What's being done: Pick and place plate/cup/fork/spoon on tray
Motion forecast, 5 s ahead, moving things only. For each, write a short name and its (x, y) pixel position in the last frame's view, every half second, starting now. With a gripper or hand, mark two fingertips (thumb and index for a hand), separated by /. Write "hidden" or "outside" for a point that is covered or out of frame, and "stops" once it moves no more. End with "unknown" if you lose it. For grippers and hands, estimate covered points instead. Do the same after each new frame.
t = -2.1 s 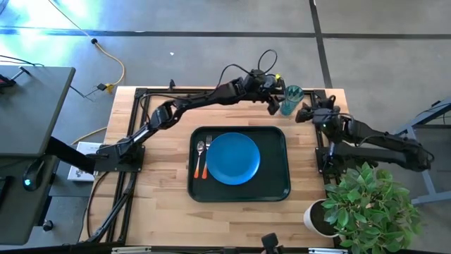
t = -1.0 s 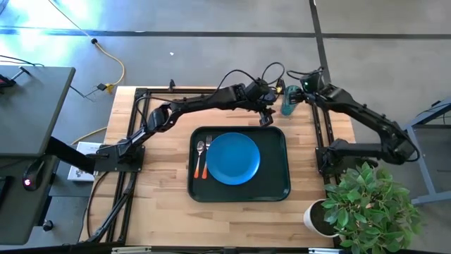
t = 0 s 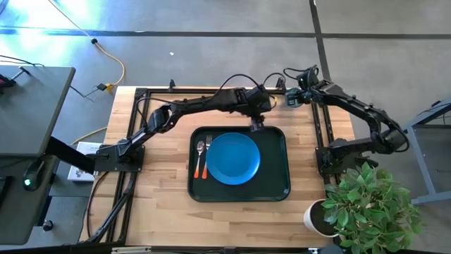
translucent teal cup: (293, 98) (285, 101) (272, 116) (271, 127) (271, 136) stops
robot's left gripper: (263, 111)/(264, 117) (254, 106)/(254, 112) (229, 116)/(230, 120) (221, 122)/(221, 128) (219, 126)/(220, 133) (219, 127)/(219, 133) (218, 124)/(219, 130) (211, 119)/(212, 126) (193, 113)/(194, 121) (192, 119)/(193, 126) (185, 125)/(185, 130)
robot's right gripper: (299, 97)/(299, 97) (296, 98)/(296, 98) (282, 113)/(282, 113) (279, 122)/(279, 122) (276, 130)/(276, 130) (275, 135)/(275, 135) (274, 133)/(277, 130) (267, 116)/(271, 112) (247, 128)/(247, 128) (266, 130)/(266, 130) (286, 140)/(286, 140)

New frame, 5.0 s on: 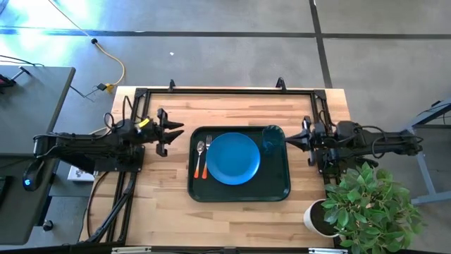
robot's left gripper: (184, 125)/(185, 130) (182, 130)/(182, 130) (190, 135)/(190, 135) (185, 134)/(185, 134) (181, 136)/(181, 136) (173, 136)/(173, 136) (174, 136)/(174, 136) (173, 133)/(173, 133) (178, 135)/(178, 135) stops
robot's right gripper: (286, 140)/(286, 139) (291, 140)/(291, 140) (287, 140)/(287, 140) (296, 138)/(296, 138) (288, 148)/(288, 148) (288, 151)/(288, 151) (293, 145)/(293, 145) (287, 140)/(287, 140) (284, 146)/(284, 146) stops

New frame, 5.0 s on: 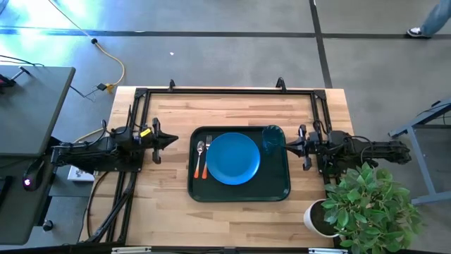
human hand: outside outside outside outside outside outside outside outside outside (1, 196)/(4, 181) (11, 183)/(27, 170)

